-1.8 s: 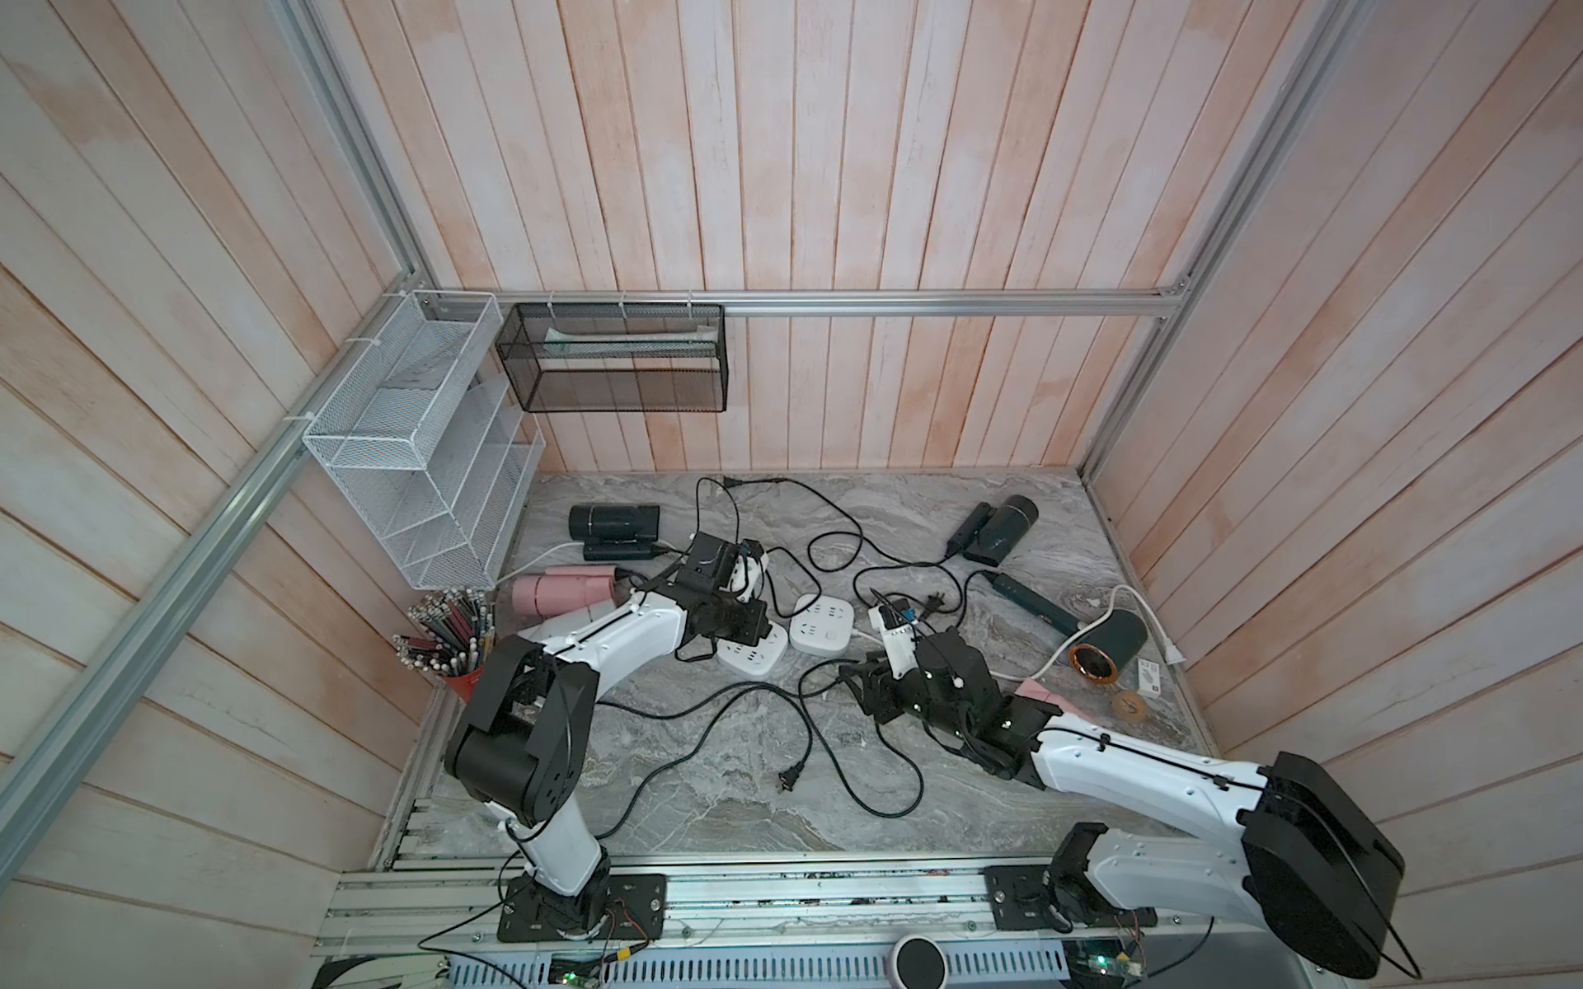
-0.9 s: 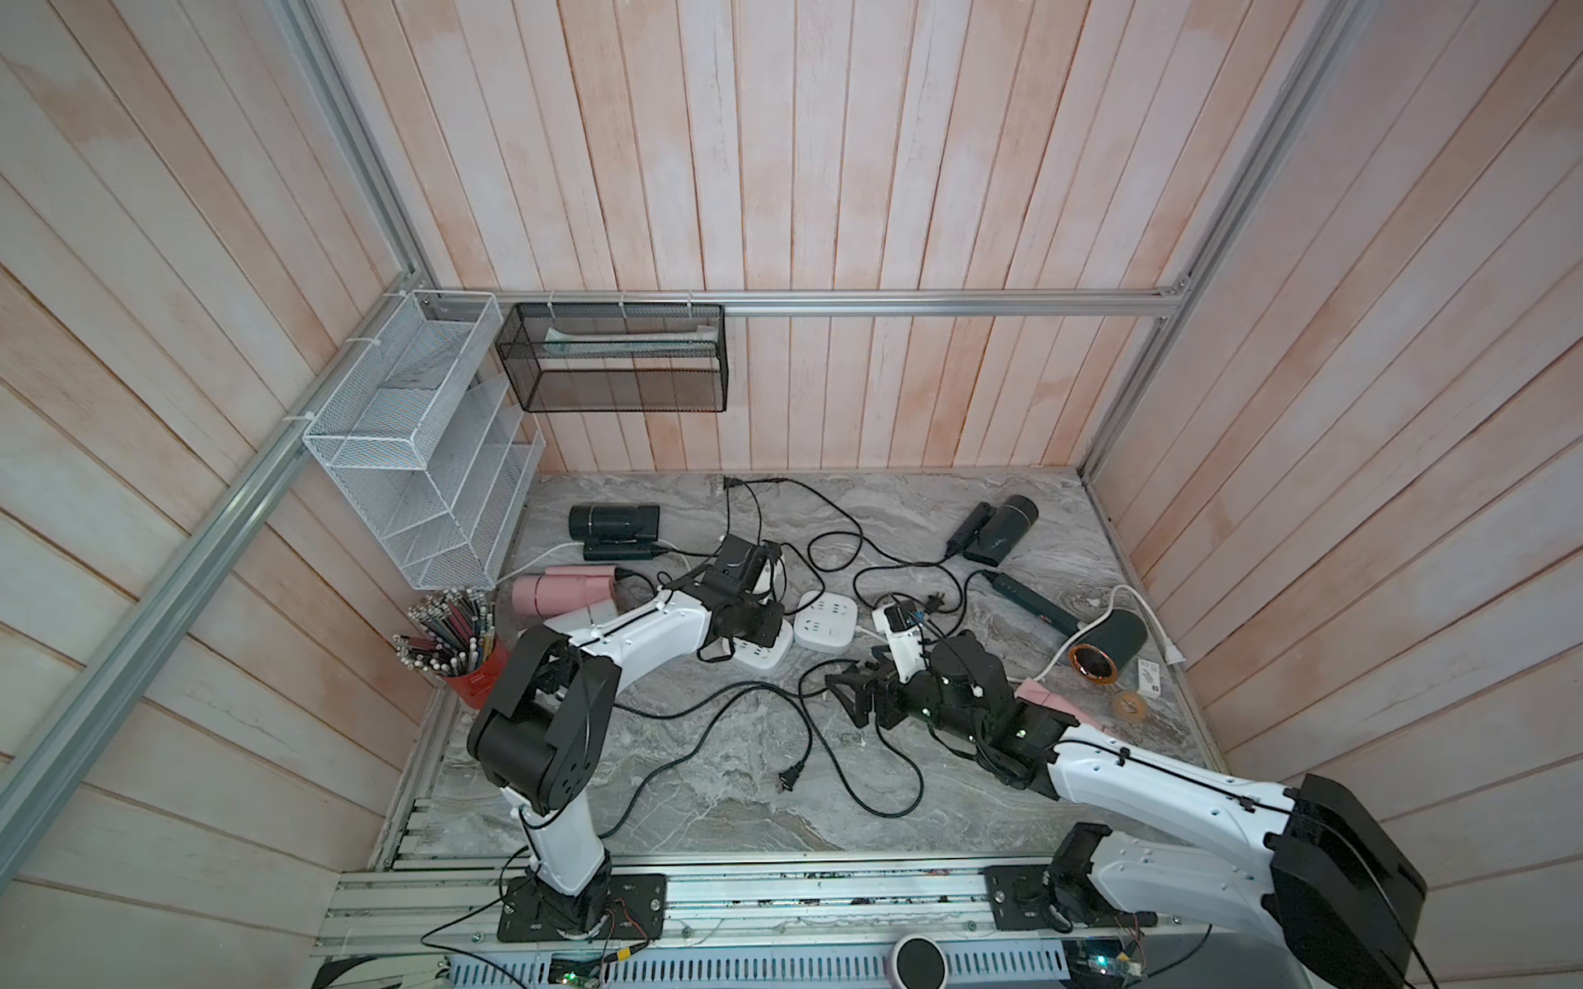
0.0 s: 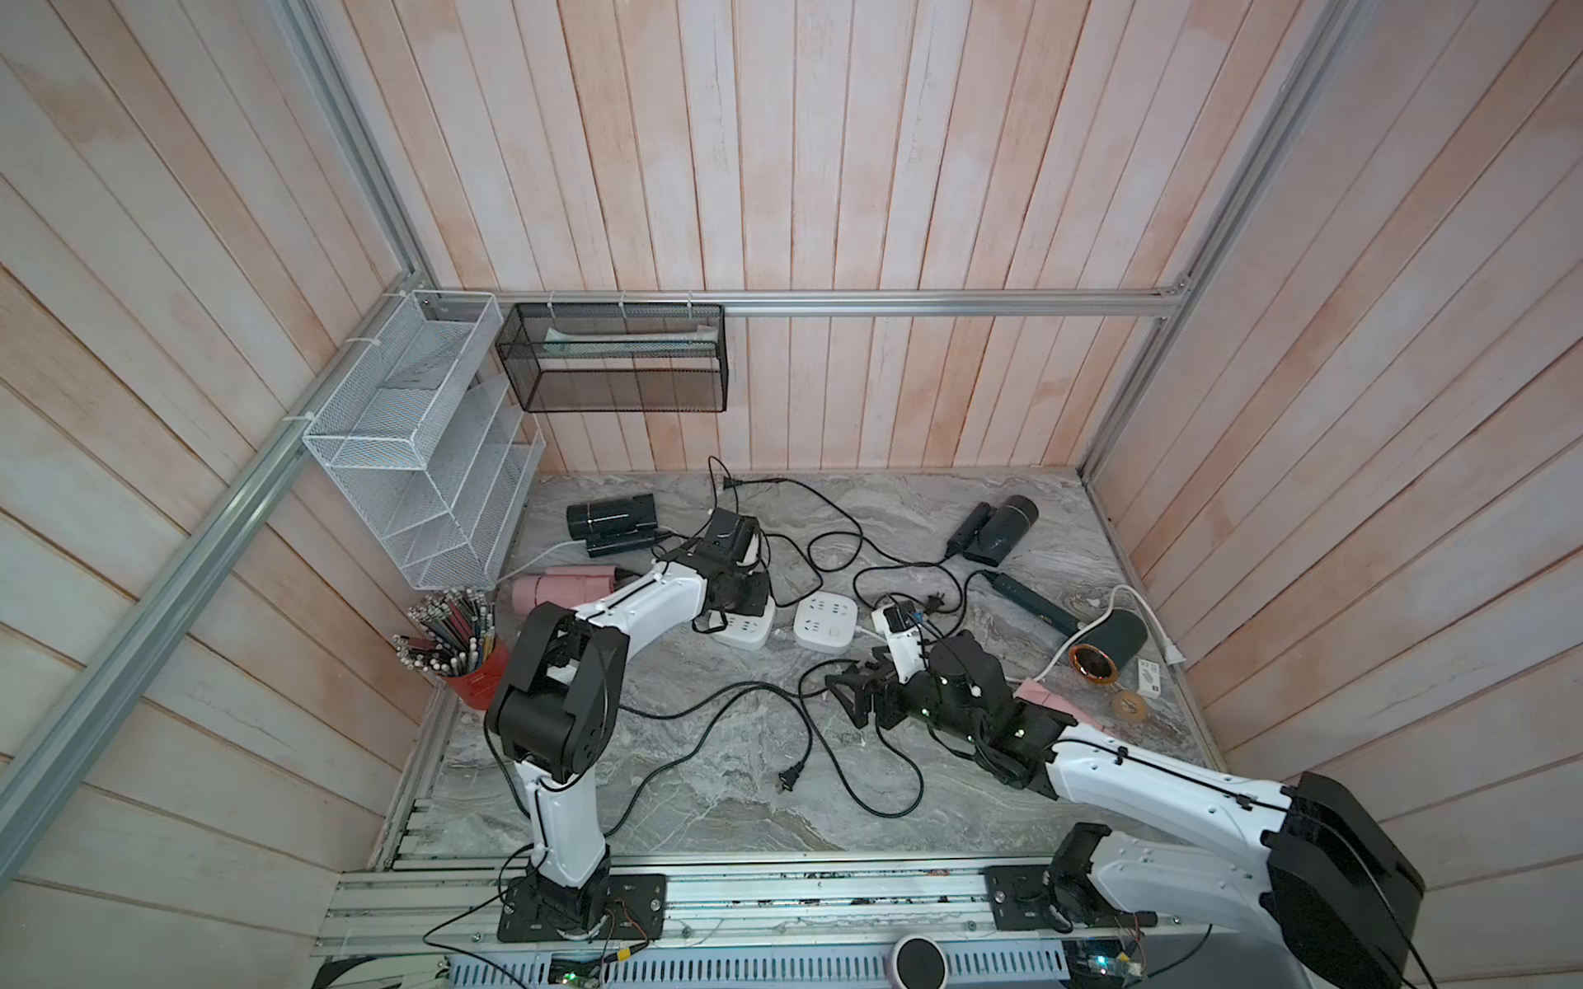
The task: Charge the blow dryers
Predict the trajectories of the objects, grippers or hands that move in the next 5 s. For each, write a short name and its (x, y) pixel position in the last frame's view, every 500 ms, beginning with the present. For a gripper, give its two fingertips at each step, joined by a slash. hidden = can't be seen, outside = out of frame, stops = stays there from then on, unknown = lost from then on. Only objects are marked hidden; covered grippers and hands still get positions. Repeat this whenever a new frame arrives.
left gripper: (764, 598)/(754, 611) (769, 591)/(759, 603) (771, 579)/(761, 601) (766, 578)/(758, 611) (725, 608)/(717, 641) (661, 625)/(662, 654) (655, 649)/(657, 676) (654, 680)/(642, 707) (649, 697)/(634, 717) (646, 666)/(638, 679) (636, 623)/(631, 635)
right gripper: (824, 680)/(858, 727) (824, 680)/(858, 727) (828, 680)/(860, 727) (834, 674)/(865, 721) (822, 655)/(852, 702) (807, 648)/(837, 694) (801, 649)/(831, 693) (801, 655)/(833, 698) (804, 661)/(835, 703) (805, 661)/(835, 703) (790, 661)/(818, 697)

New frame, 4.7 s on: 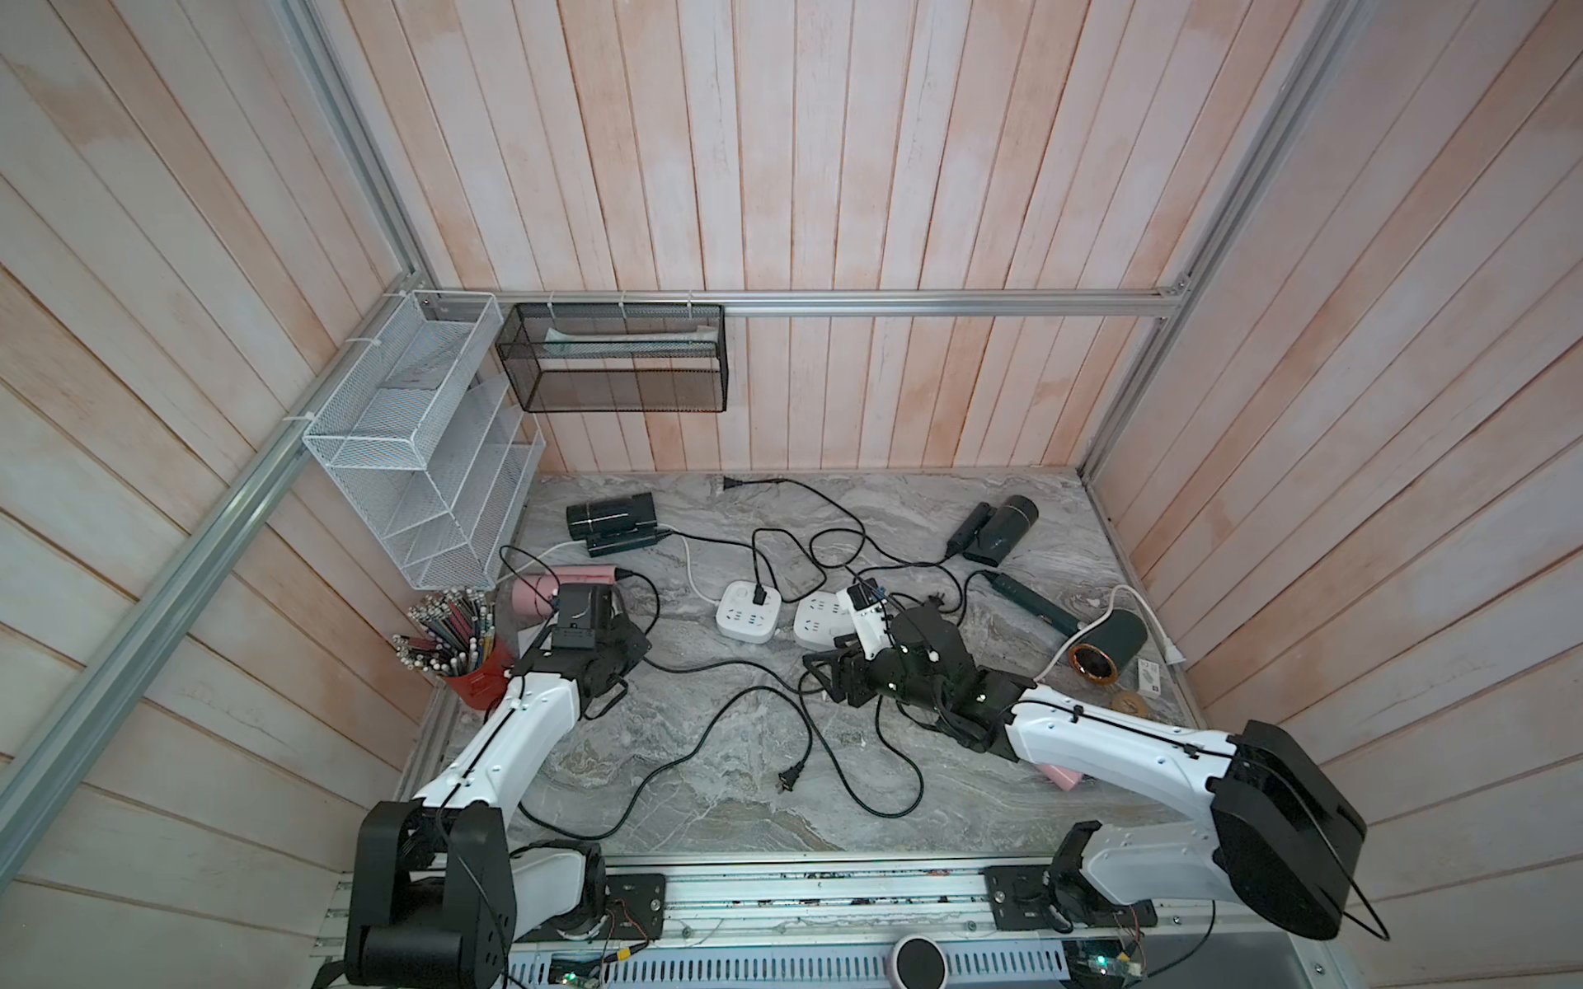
black plug of pink dryer: hidden hidden hidden hidden hidden hidden (787, 663) (774, 648) (760, 648) (743, 637) (729, 631)
left gripper: (646, 643)/(641, 655) (630, 610)/(625, 622) (616, 581)/(611, 594) (619, 584)/(614, 596) (621, 584)/(616, 596) (620, 578)/(615, 591) (618, 554)/(613, 567) stops
right gripper: (804, 660)/(834, 702) (781, 661)/(808, 694) (763, 668)/(788, 693) (772, 701)/(796, 728) (778, 707)/(798, 736) (798, 715)/(813, 745) (825, 719)/(842, 750) (819, 717)/(848, 754) (759, 659)/(790, 694) (719, 627)/(753, 662) (710, 615)/(739, 651)

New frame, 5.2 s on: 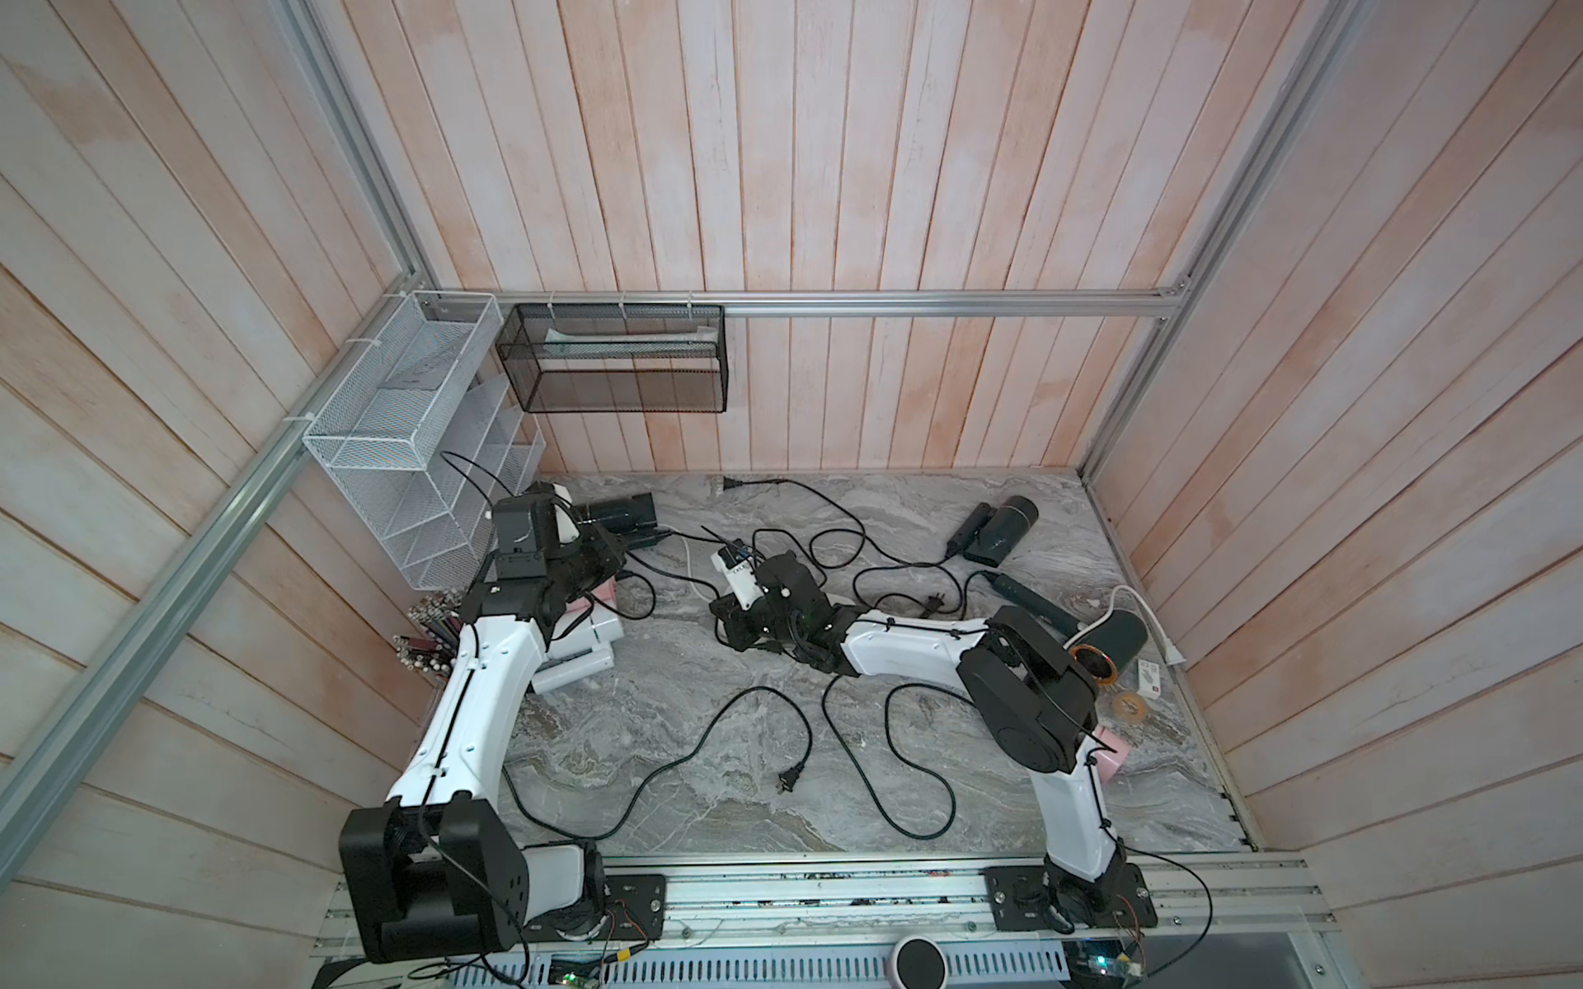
left gripper: (623, 549)/(618, 561) (670, 569)/(658, 606) (698, 601)/(689, 638) (715, 613)/(705, 653) (711, 615)/(701, 655) (714, 610)/(700, 651) (731, 608)/(708, 646) (738, 607)/(711, 645) (744, 612)/(722, 642) (751, 619)/(736, 637) (752, 621)/(740, 635)
right gripper: (712, 611)/(737, 648) (705, 574)/(717, 593) (705, 567)/(716, 582) (705, 564)/(715, 576) (707, 564)/(717, 576) (733, 599)/(749, 614) (746, 630)/(755, 643) stops

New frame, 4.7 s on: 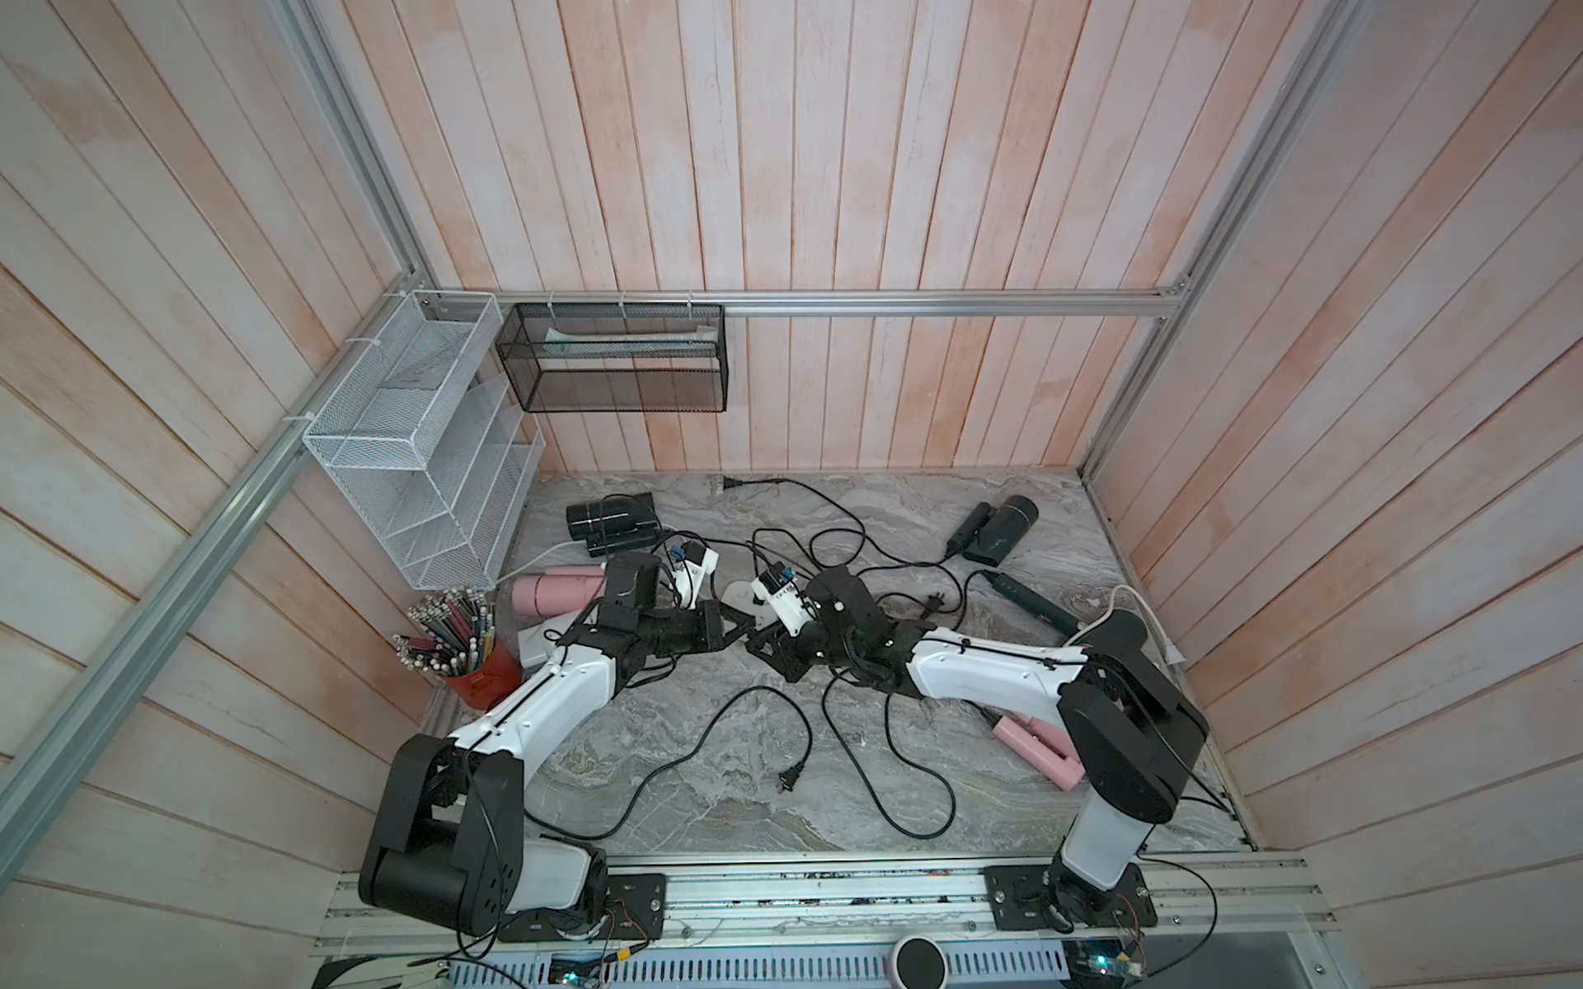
black plug of pink dryer: (747, 628) (747, 628) (744, 628) (735, 599) (733, 606) stops
right gripper: (747, 638)/(754, 650) (747, 638)/(755, 651) (746, 641)/(763, 660) (771, 650)/(810, 695) (794, 650)/(833, 697) stops

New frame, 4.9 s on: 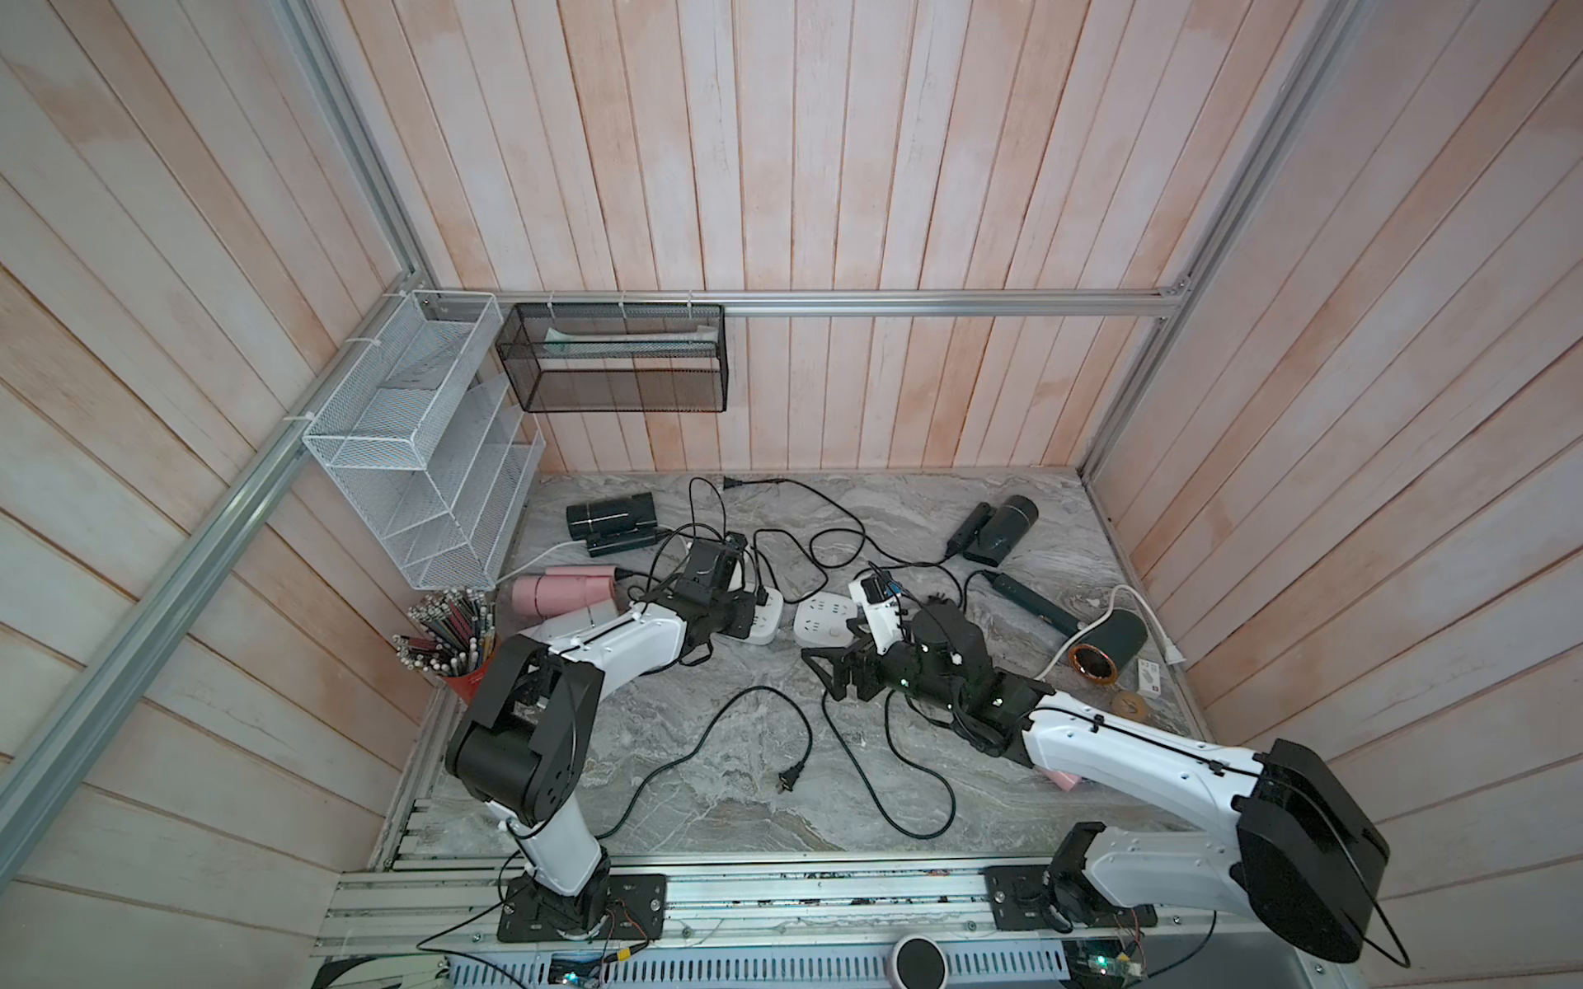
left gripper: (752, 611)/(742, 628) (754, 611)/(744, 628) (754, 610)/(744, 628) (754, 608)/(744, 628) (745, 614)/(735, 650) (740, 671)/(726, 705) (747, 695)/(727, 727) (752, 697)/(730, 729) stops
right gripper: (801, 653)/(841, 700) (803, 651)/(841, 700) (805, 652)/(843, 701) (806, 655)/(845, 702) (812, 653)/(850, 702) (820, 676)/(853, 722) (811, 724)/(843, 764) (799, 744)/(831, 781) (795, 729)/(821, 766) (792, 716)/(814, 753) (793, 713)/(814, 750)

